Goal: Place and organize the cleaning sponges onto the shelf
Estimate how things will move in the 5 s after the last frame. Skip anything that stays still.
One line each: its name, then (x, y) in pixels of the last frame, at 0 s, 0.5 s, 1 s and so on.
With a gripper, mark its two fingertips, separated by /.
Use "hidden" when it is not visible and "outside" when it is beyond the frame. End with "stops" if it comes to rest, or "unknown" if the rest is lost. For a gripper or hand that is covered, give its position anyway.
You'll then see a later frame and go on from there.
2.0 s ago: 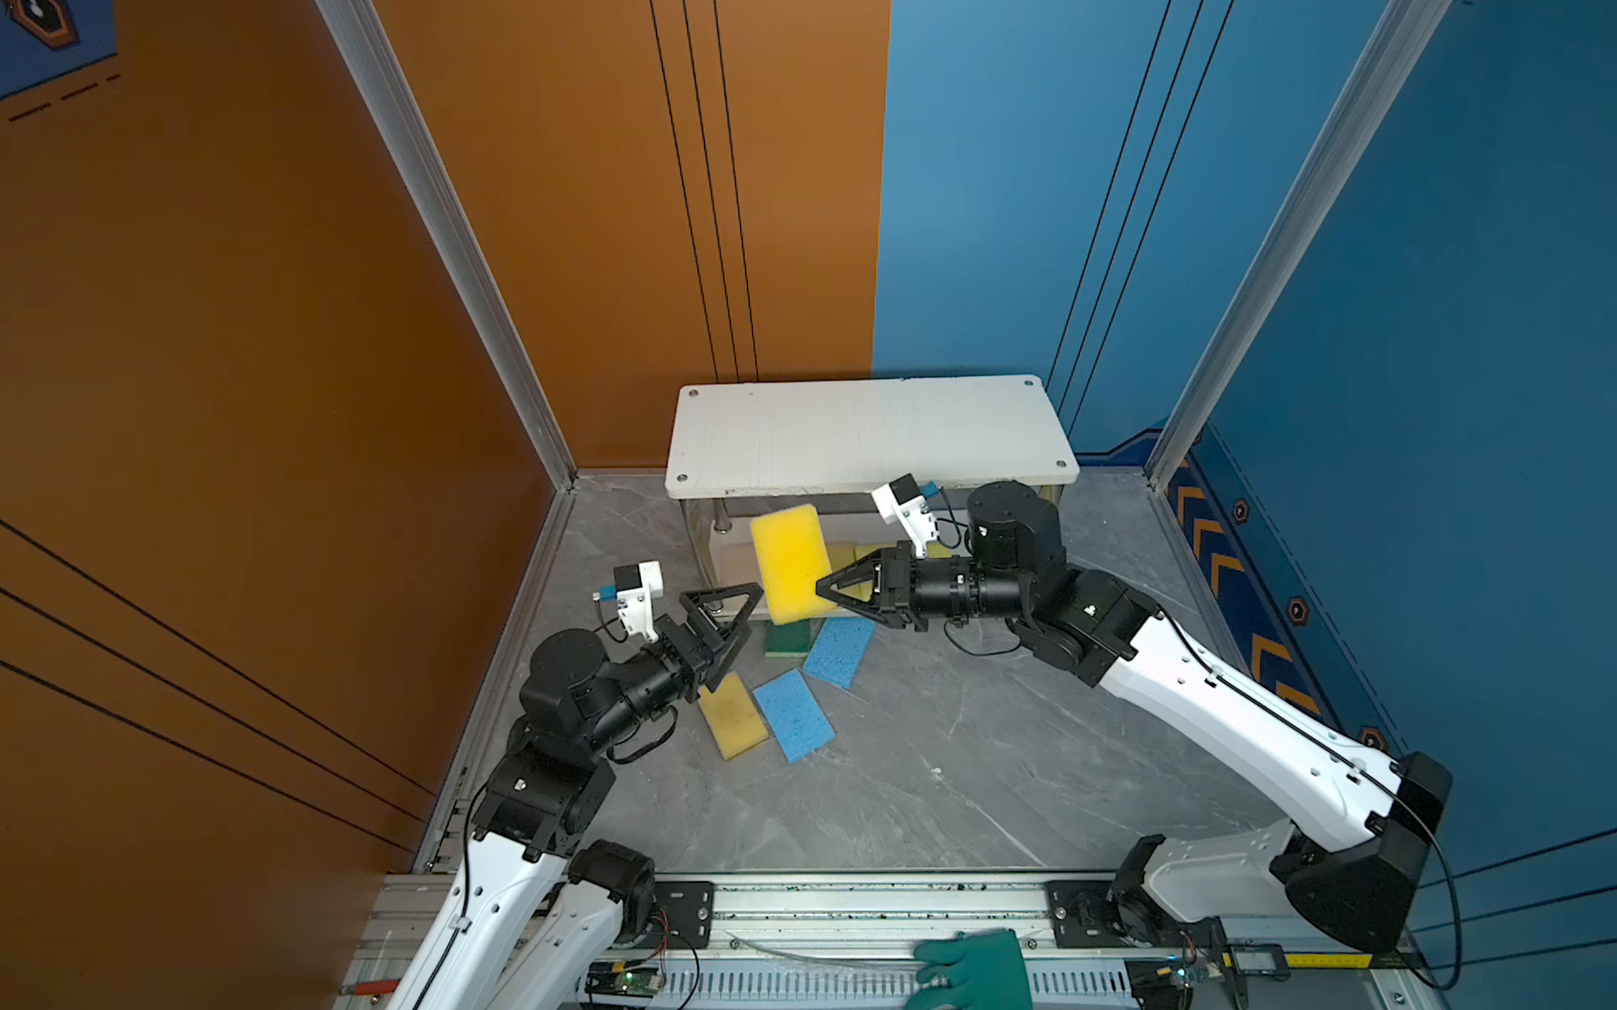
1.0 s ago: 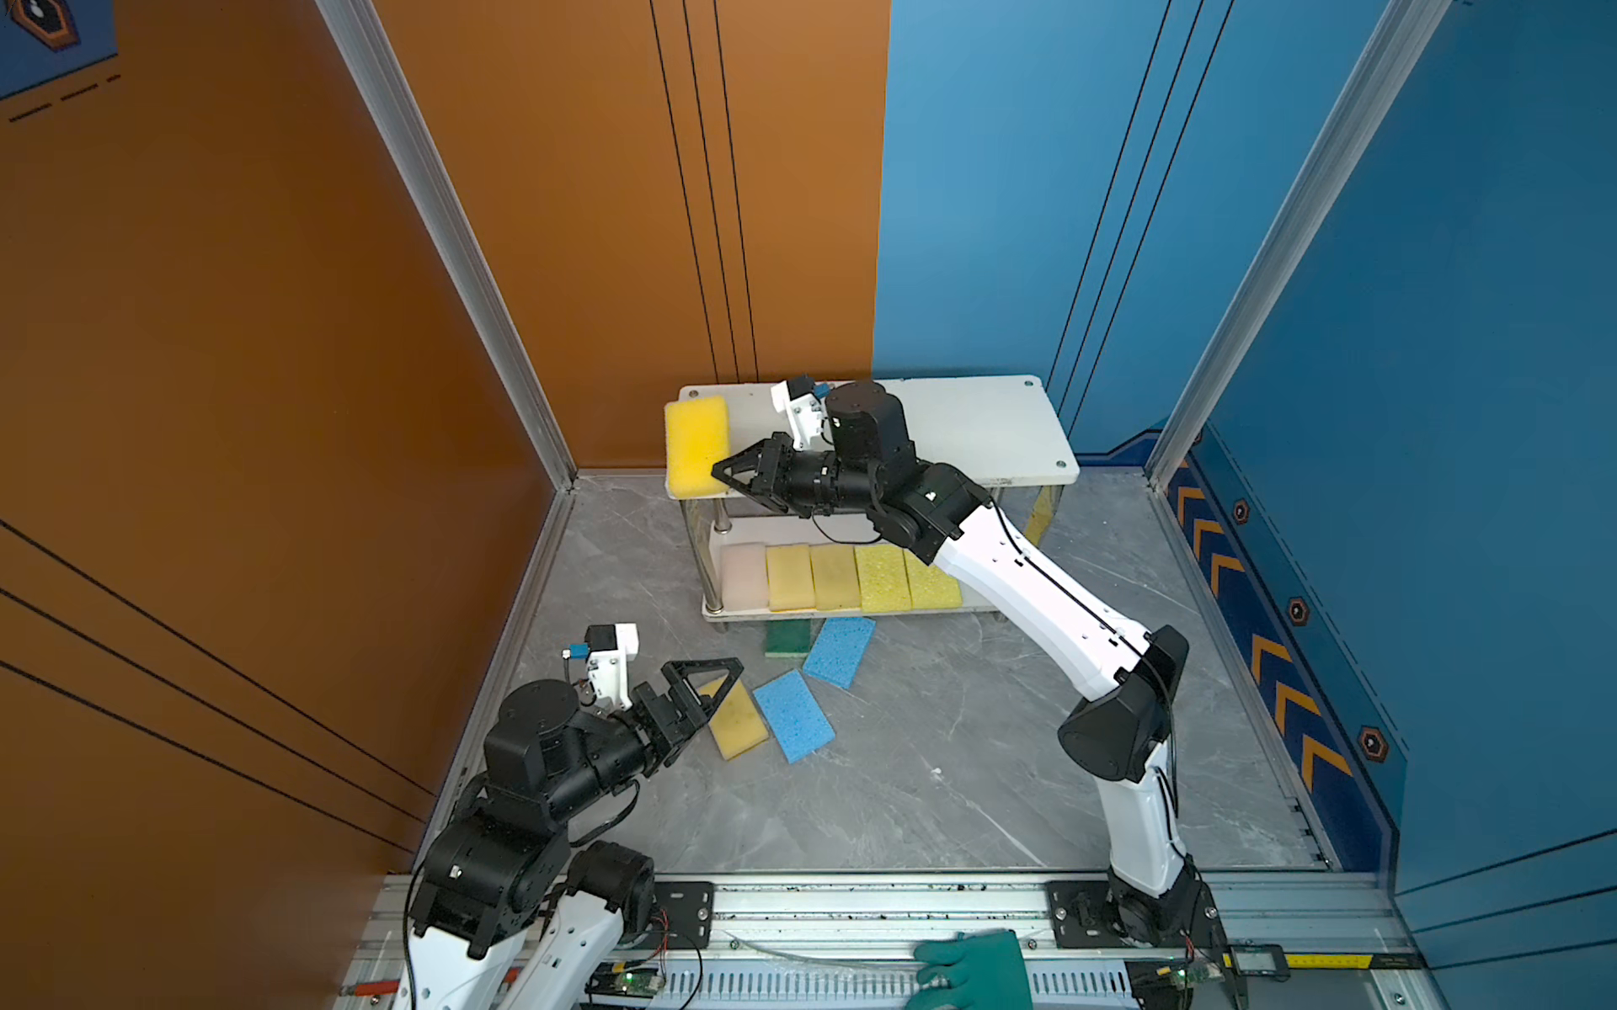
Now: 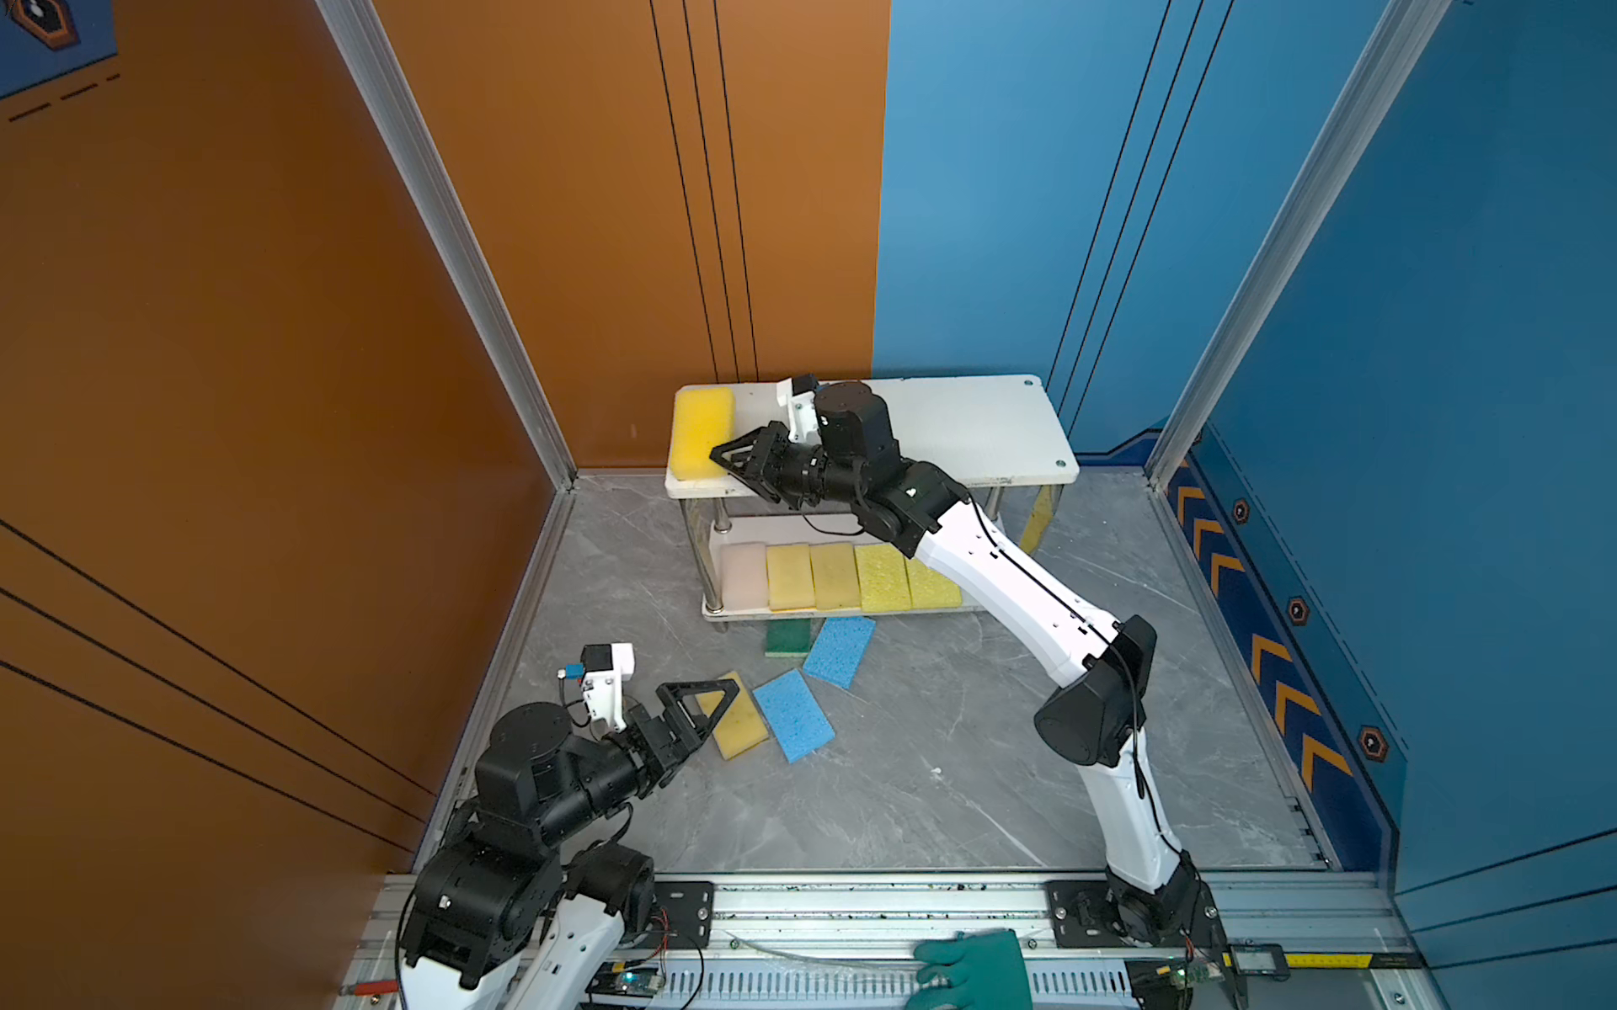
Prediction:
robot's left gripper: (709, 718)/(736, 686) (710, 718)/(738, 685) (709, 718)/(737, 685) (709, 720)/(736, 687) (708, 721)/(735, 688) (709, 722)/(735, 689) (709, 723)/(736, 689) (703, 736)/(740, 691) (685, 752)/(727, 713) (695, 746)/(729, 712) (707, 724)/(726, 703)
robot's right gripper: (714, 452)/(723, 460) (707, 445)/(726, 463) (701, 447)/(731, 467) (708, 453)/(750, 468) (697, 455)/(755, 466) (691, 458)/(749, 469) (686, 460)/(742, 470) (717, 475)/(776, 482) (880, 607)/(937, 607) (884, 671)/(941, 675) (880, 674)/(936, 680)

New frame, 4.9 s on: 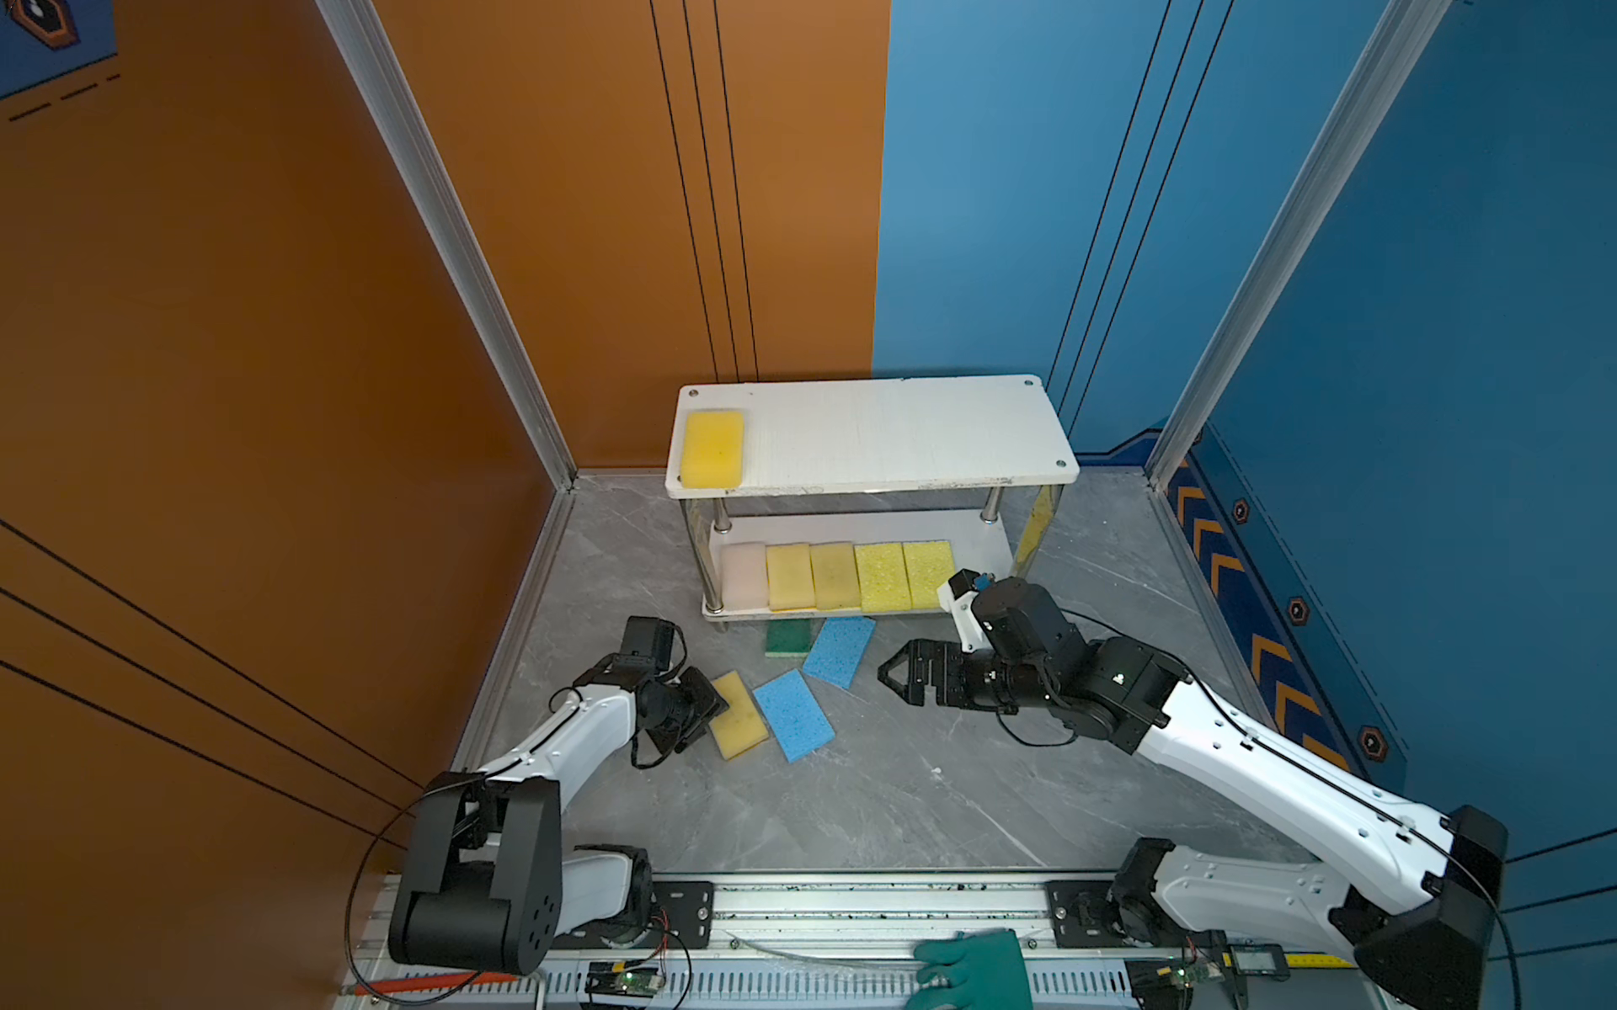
pale yellow sponge: (733, 715) (737, 706) (747, 699) (776, 696) (804, 670) (806, 665) (808, 660) (808, 659) (815, 649) (814, 577) (788, 462)
robot's left gripper: (705, 727)/(727, 704) (714, 716)/(722, 707) (727, 706)/(731, 702) (754, 702)/(758, 697) (787, 676)/(791, 671) (787, 671)/(791, 666) (790, 666)/(795, 661) (789, 667)/(797, 656) (752, 674)/(783, 632) (720, 716)/(750, 666) (741, 748)/(776, 705)
robot's right gripper: (880, 674)/(937, 680) (878, 673)/(935, 681) (880, 681)/(936, 689) (863, 681)/(914, 690) (816, 687)/(859, 690) (819, 689)/(849, 691) (826, 688)/(839, 688) (831, 685)/(837, 685) (841, 685)/(847, 685) (851, 614)/(856, 614) (806, 493)/(812, 496)

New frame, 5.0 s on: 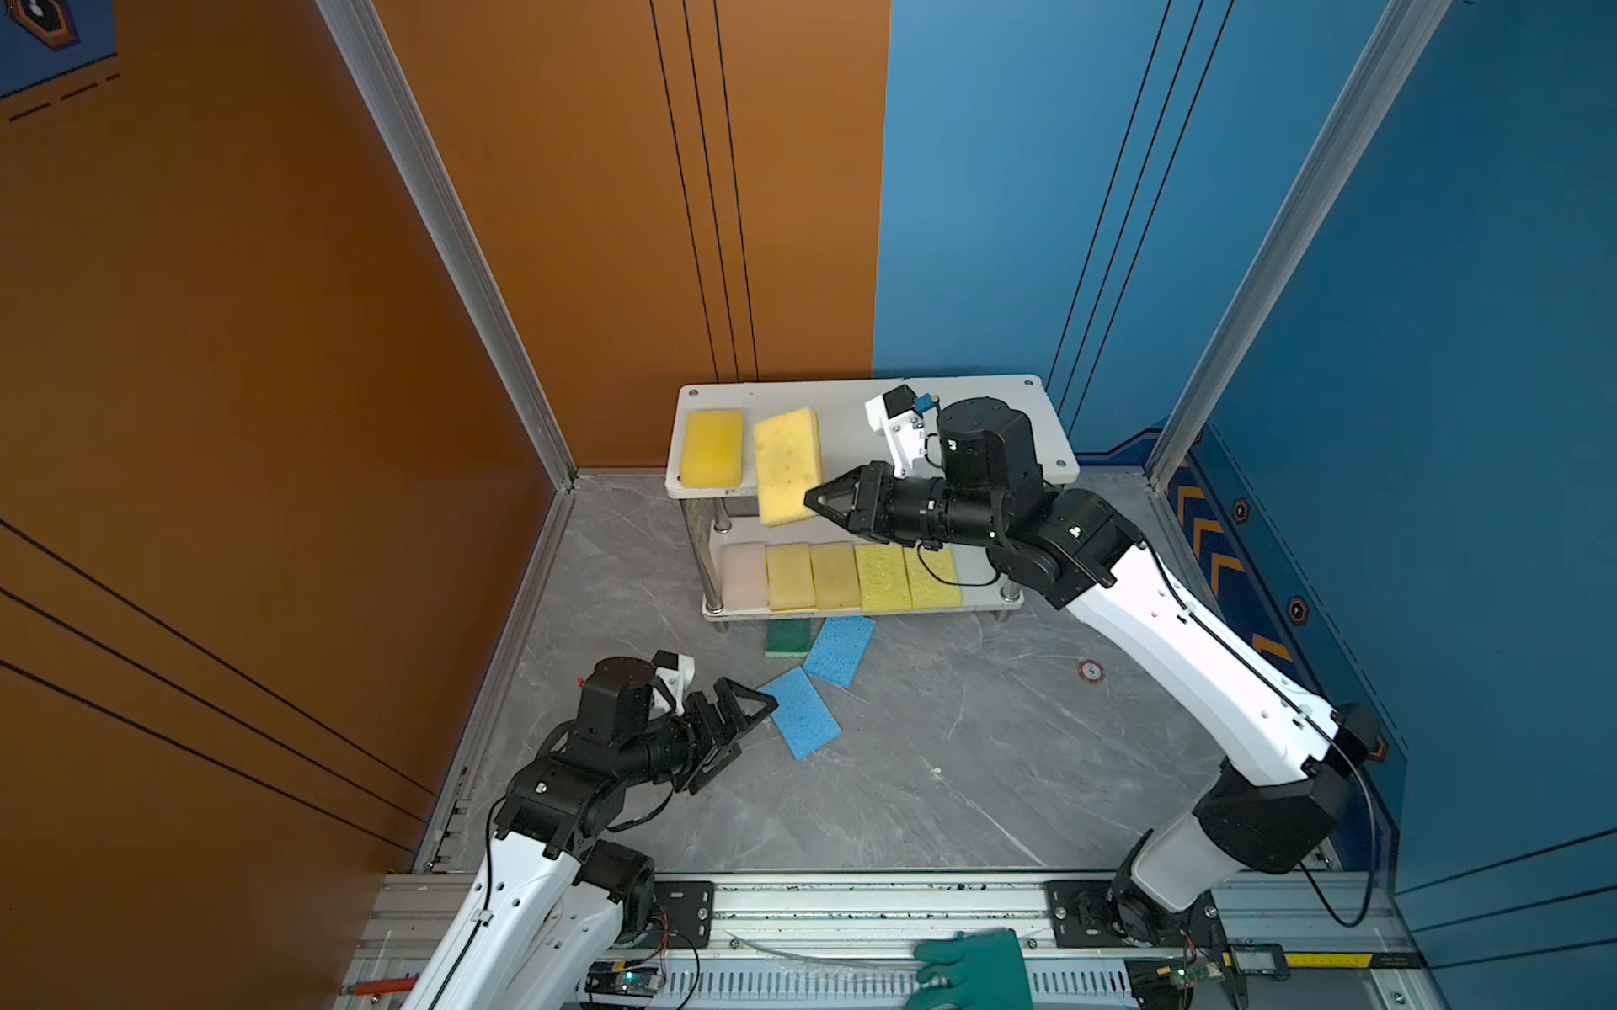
pale yellow sponge: (788, 465) (778, 419) (781, 424) (781, 434) (790, 438) (799, 441) (796, 437) (786, 437) stops
robot's left gripper: (740, 747)/(775, 703) (738, 761)/(773, 717) (733, 766)/(767, 720) (731, 768)/(764, 721) (730, 773)/(763, 726) (728, 778)/(761, 730) (726, 781)/(759, 733) (722, 781)/(755, 732) stops
robot's right gripper: (808, 499)/(814, 502) (793, 447)/(799, 451) (791, 448)/(798, 453) (783, 448)/(799, 460) (782, 446)/(811, 465) (784, 457)/(827, 470) (781, 452)/(829, 458) (761, 450)/(816, 456) (754, 467)/(816, 457) (751, 495)/(814, 462) (756, 522)/(818, 478)

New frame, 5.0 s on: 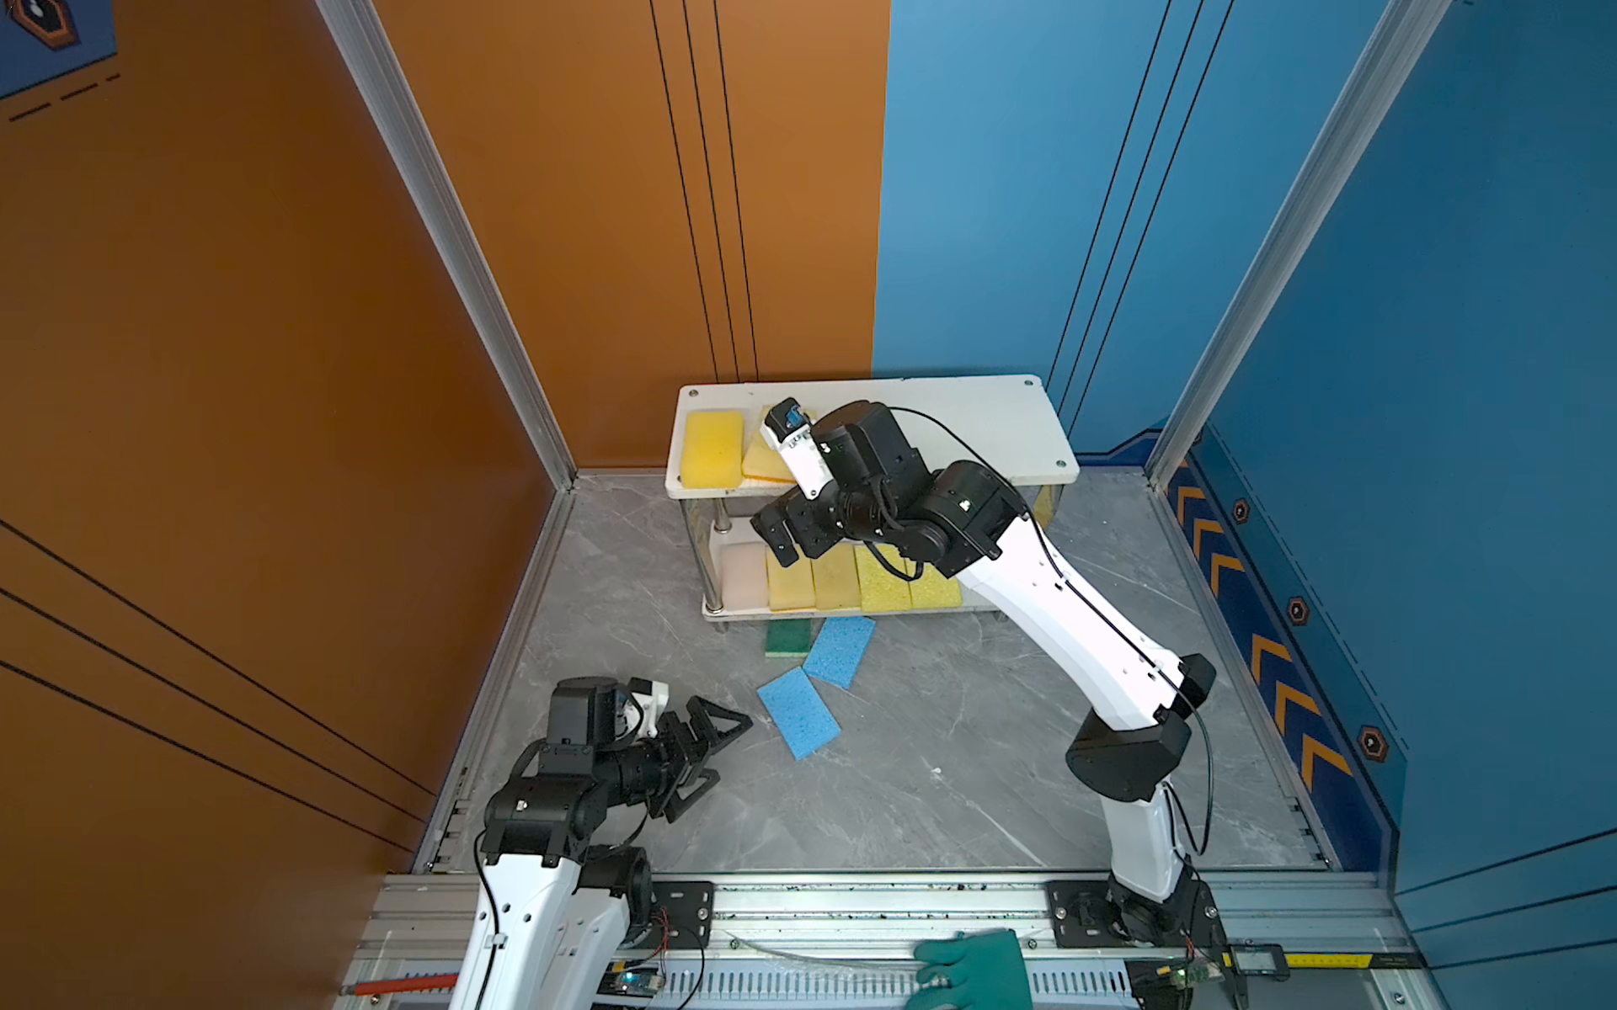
robot's left gripper: (719, 773)/(750, 722) (718, 772)/(749, 720) (719, 772)/(749, 719) (720, 772)/(748, 721) (719, 772)/(748, 720) (717, 773)/(749, 725) (719, 788)/(761, 744) (718, 796)/(760, 755) (722, 791)/(769, 756) (744, 750)/(790, 725) (762, 725)/(800, 705)
robot's right gripper: (756, 522)/(818, 478) (812, 424)/(871, 430) (775, 414)/(826, 430) (752, 398)/(796, 418) (758, 402)/(804, 423) (822, 486)/(873, 491) (895, 654)/(952, 648) (907, 714)/(966, 714) (918, 723)/(979, 734) (915, 726)/(978, 738) (928, 710)/(989, 726)

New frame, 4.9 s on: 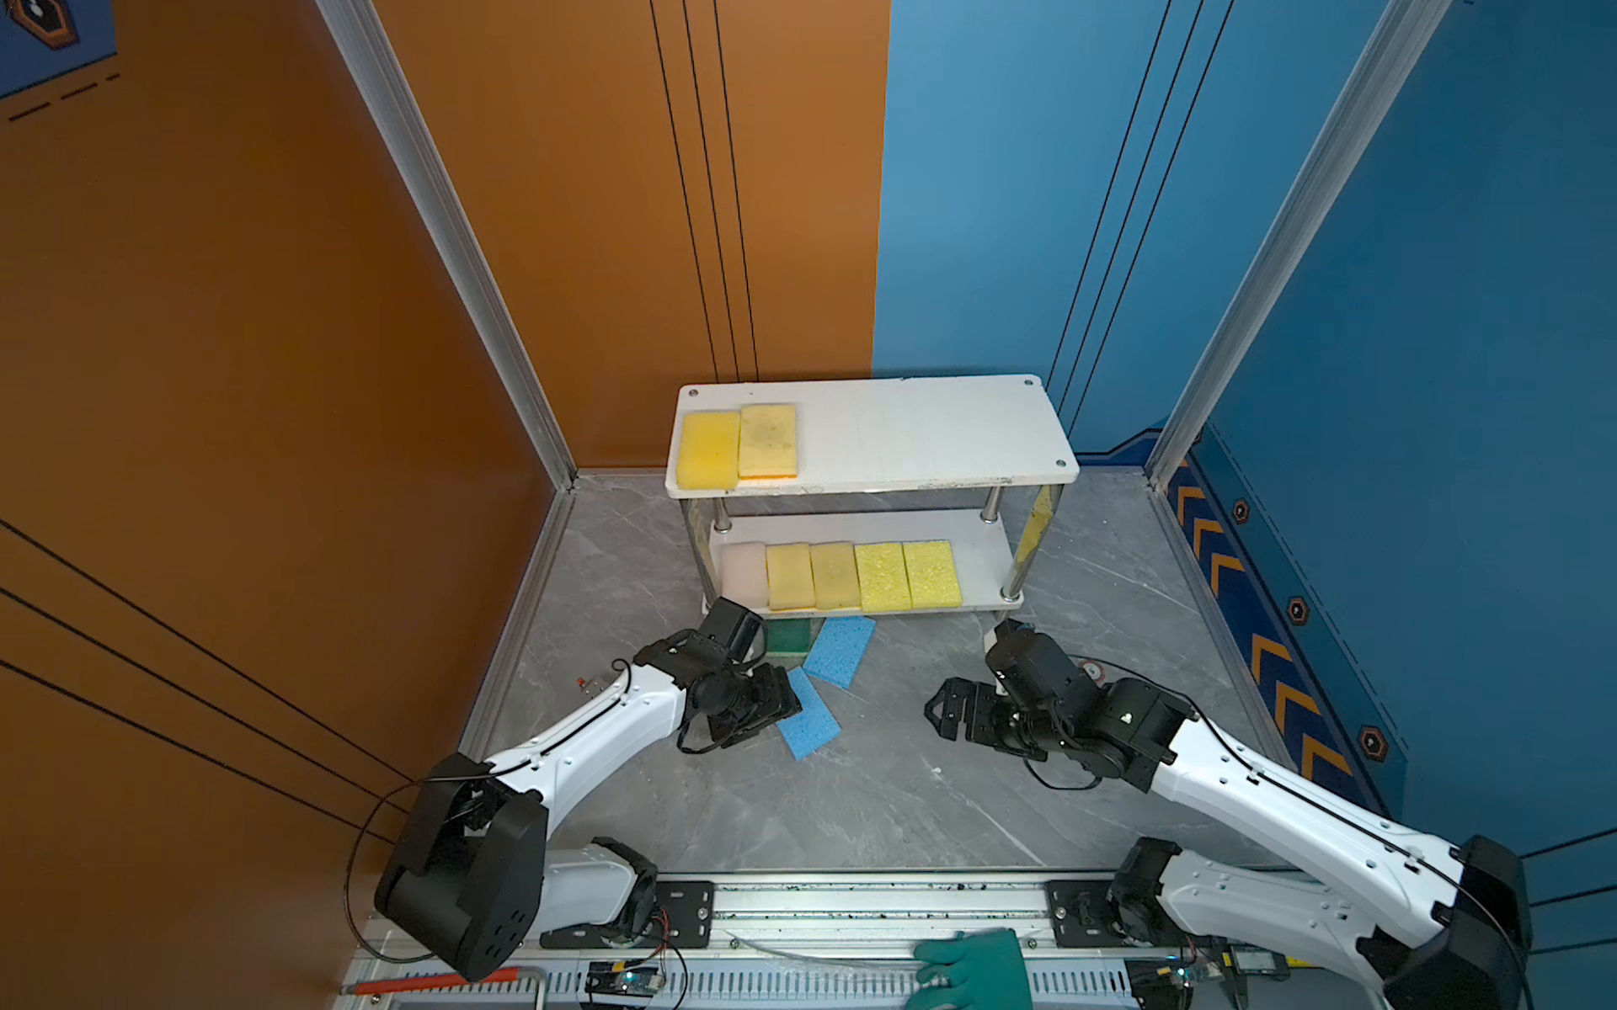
blue sponge: (798, 712) (798, 712) (798, 712) (798, 712) (798, 712) (798, 717) (802, 725) (804, 721) (831, 693) stops
robot's left gripper: (760, 727)/(801, 706) (766, 724)/(802, 706) (769, 724)/(798, 710) (775, 725)/(797, 715) (782, 726)/(792, 721) (786, 728)/(788, 728) (786, 740)/(788, 739) (785, 737)/(787, 737) (817, 702)/(819, 701) stops
robot's right gripper: (927, 711)/(988, 727) (932, 710)/(993, 726) (935, 708)/(995, 725) (936, 708)/(995, 726) (938, 709)/(997, 727) (938, 709)/(997, 727) (937, 711)/(996, 729) (913, 709)/(969, 726) (854, 671)/(898, 682) (835, 695)/(872, 698) (846, 700)/(867, 700)

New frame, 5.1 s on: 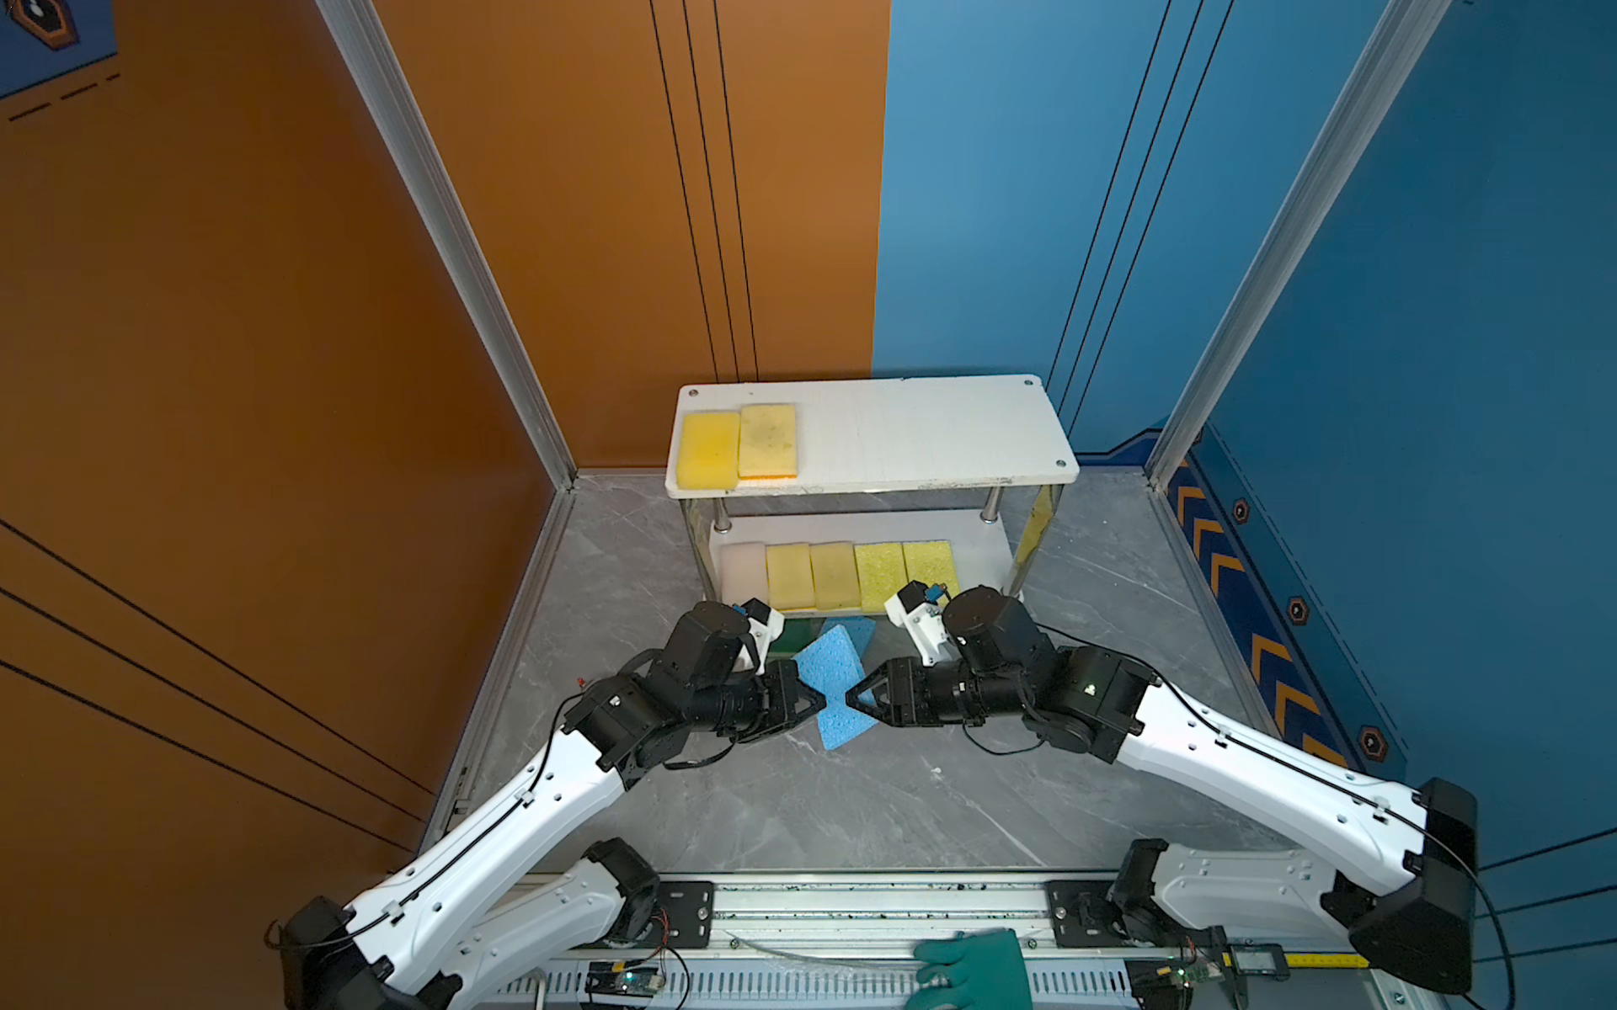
blue sponge: (836, 687) (836, 687) (841, 684) (892, 687) (899, 702) (861, 598) (859, 476) (850, 420) (841, 364) (854, 365) (845, 377)
robot's left gripper: (823, 702)/(825, 701) (823, 702)/(825, 701) (809, 706)/(832, 696) (776, 729)/(812, 709) (754, 758)/(791, 738) (744, 755)/(779, 729) (740, 744)/(774, 717) (745, 774)/(777, 749) (745, 774)/(776, 749) (736, 759)/(768, 731) (727, 740)/(759, 709)
robot's right gripper: (847, 700)/(867, 700) (855, 701)/(861, 701) (860, 698)/(862, 698) (901, 703)/(903, 703) (916, 725)/(918, 726) (872, 635)/(874, 635) (889, 499)/(890, 500) (878, 436)/(879, 436) (860, 389)/(862, 390) (871, 386)/(872, 388) (858, 387)/(859, 389)

